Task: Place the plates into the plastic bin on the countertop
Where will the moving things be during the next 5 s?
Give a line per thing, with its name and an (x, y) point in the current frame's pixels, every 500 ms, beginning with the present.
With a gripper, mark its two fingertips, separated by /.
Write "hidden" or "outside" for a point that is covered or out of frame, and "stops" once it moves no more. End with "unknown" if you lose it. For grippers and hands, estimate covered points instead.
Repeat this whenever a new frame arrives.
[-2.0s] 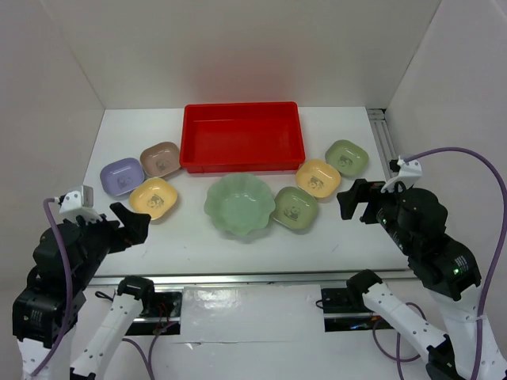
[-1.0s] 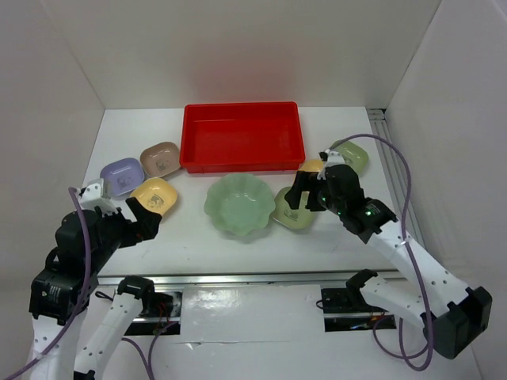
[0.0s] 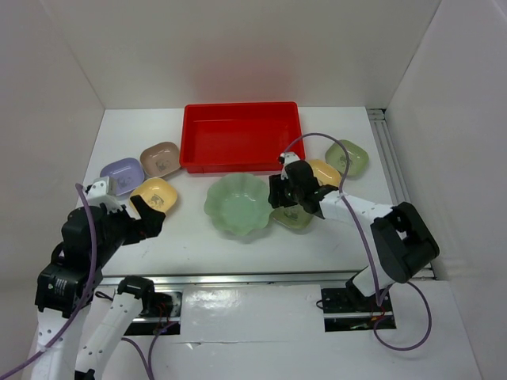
large green scalloped plate: (239, 204) (239, 204) (233, 202) (228, 191) (229, 140) (240, 120) (243, 118) (245, 131) stops
robot's left gripper: (135, 218)/(164, 211) (136, 218)/(165, 212) (137, 218)/(165, 212) (137, 218)/(165, 212) (137, 218)/(166, 212) (140, 218)/(168, 212) (141, 217)/(169, 211) (141, 217)/(169, 211) (141, 217)/(169, 211) (141, 217)/(169, 211) (148, 207)/(176, 200)
robot's right gripper: (269, 199)/(283, 196) (263, 196)/(276, 192) (259, 193)/(259, 193) (248, 202)/(248, 202) (253, 142)/(253, 142) (266, 120)/(266, 120) (266, 120)/(267, 121) (266, 132)/(268, 133) (256, 122)/(271, 129) (276, 106)/(299, 112) (303, 192)/(330, 198)

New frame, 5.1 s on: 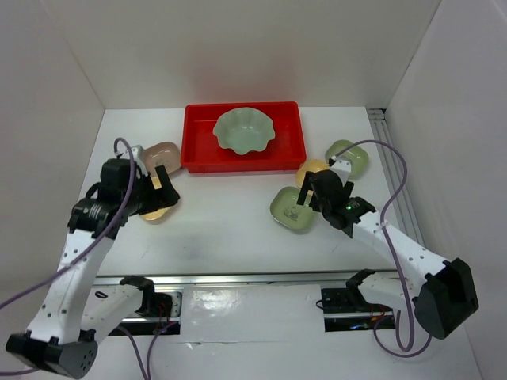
green square plate: (294, 208) (294, 208) (273, 216) (241, 195) (240, 111) (251, 125) (248, 130) (248, 134) stops
robot's right gripper: (303, 194)/(330, 201) (306, 217)/(320, 221) (294, 218)/(294, 218) (264, 187)/(264, 187) (258, 105)/(258, 105) (267, 125)/(267, 125) (262, 126)/(262, 126) (245, 121)/(266, 123) (308, 113)/(334, 121) (331, 182)/(349, 192) (331, 188)/(332, 188)

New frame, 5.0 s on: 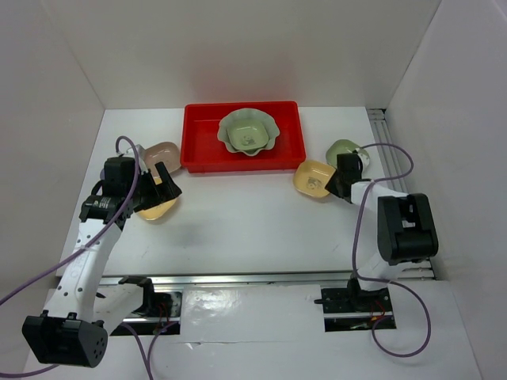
yellow square plate: (314, 178) (293, 202) (256, 157) (248, 126) (248, 132) stops
green square plate: (347, 158) (347, 158) (347, 158) (347, 158) (347, 158) (347, 158) (347, 158) (346, 157) (340, 138) (312, 104) (258, 119)
robot's right gripper: (331, 188)/(331, 188) (310, 205)/(310, 205) (265, 136)/(265, 136) (263, 119)/(263, 119) (256, 121)/(270, 120) (276, 104)/(301, 107) (353, 156)/(374, 169) (353, 171)/(361, 176) (364, 159)/(364, 159) (316, 100)/(316, 100) (278, 118)/(278, 118)

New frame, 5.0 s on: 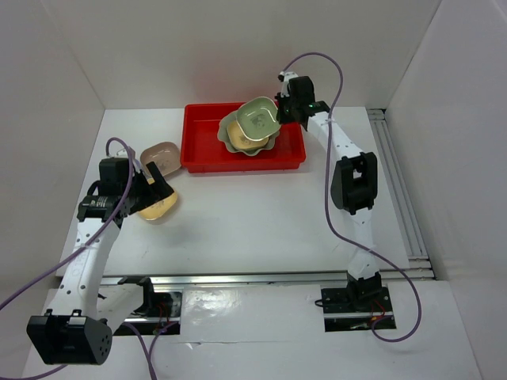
green square plate: (258, 119) (256, 122) (243, 119) (248, 131) stops
yellow square plate: (153, 199) (153, 199) (153, 199) (153, 199) (153, 199) (153, 199) (152, 199) (147, 204) (144, 205) (169, 174) (215, 134)
robot's left gripper: (147, 201)/(171, 189) (147, 201)/(171, 189) (147, 201)/(171, 189) (147, 201)/(171, 189) (156, 209)/(179, 197) (156, 206)/(179, 196) (160, 194)/(181, 186) (162, 207)/(174, 203) (161, 207)/(161, 207) (181, 162)/(182, 162) (239, 129)/(240, 130)
robot's right gripper: (278, 117)/(278, 117) (274, 124)/(274, 124) (261, 119)/(263, 119) (252, 119)/(274, 119) (264, 116)/(290, 112) (265, 157)/(287, 150) (265, 154)/(286, 145) (263, 154)/(285, 145) (263, 154)/(285, 145) (287, 139)/(313, 134) (342, 138)/(369, 136)

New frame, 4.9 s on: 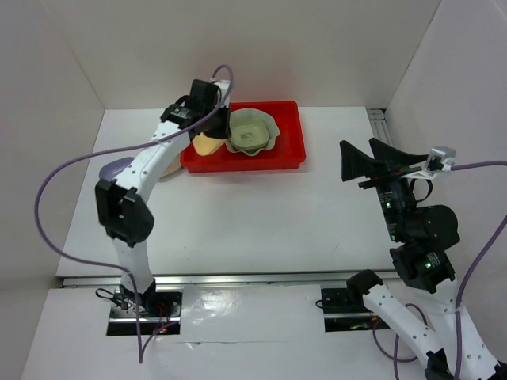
yellow square plate: (210, 138) (236, 121) (243, 121) (243, 127) (246, 130) stops
robot's left gripper: (229, 134)/(230, 134) (254, 120)/(254, 120) (259, 118)/(260, 118) (259, 122)/(259, 122) (253, 124)/(263, 126) (229, 111)/(254, 113) (123, 144)/(146, 130) (104, 189)/(124, 171) (104, 204)/(121, 187) (113, 195)/(114, 194) (101, 181)/(101, 181)
robot's right gripper: (340, 137)/(368, 135) (330, 141)/(358, 139) (328, 145)/(355, 143) (329, 146)/(356, 144) (328, 147)/(356, 145) (326, 148)/(354, 145) (306, 154)/(333, 150) (298, 162)/(323, 153) stops

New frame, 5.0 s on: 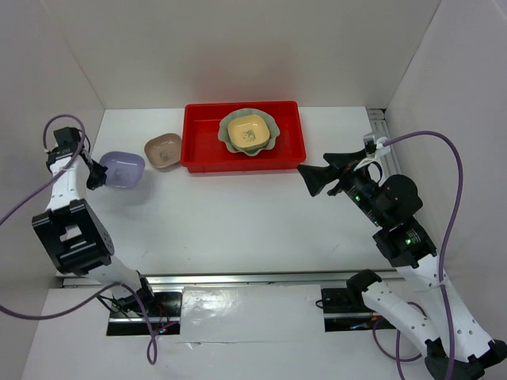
purple square plate: (121, 169) (184, 138) (243, 110) (236, 122) (250, 113) (250, 127) stops
brown square plate: (164, 150) (164, 150) (164, 150) (164, 150) (164, 150) (164, 150) (164, 150) (164, 150) (161, 149) (157, 147) (157, 103)
robot's left gripper: (101, 183)/(102, 183) (146, 134)/(146, 134) (219, 122)/(220, 122) (220, 137)/(220, 136) (233, 129)/(233, 129) (233, 139)/(242, 125) (179, 105)/(196, 81) (125, 143)/(138, 123) (143, 161)/(152, 151) (139, 156)/(139, 156) (133, 115)/(133, 115)
robot's right gripper: (297, 163)/(322, 153) (306, 160)/(331, 153) (341, 149)/(365, 155) (340, 151)/(365, 158) (337, 151)/(362, 158) (336, 152)/(362, 158) (331, 153)/(356, 157) (313, 159)/(338, 158) (300, 160)/(324, 157) (300, 160)/(324, 157) (304, 160)/(329, 157)

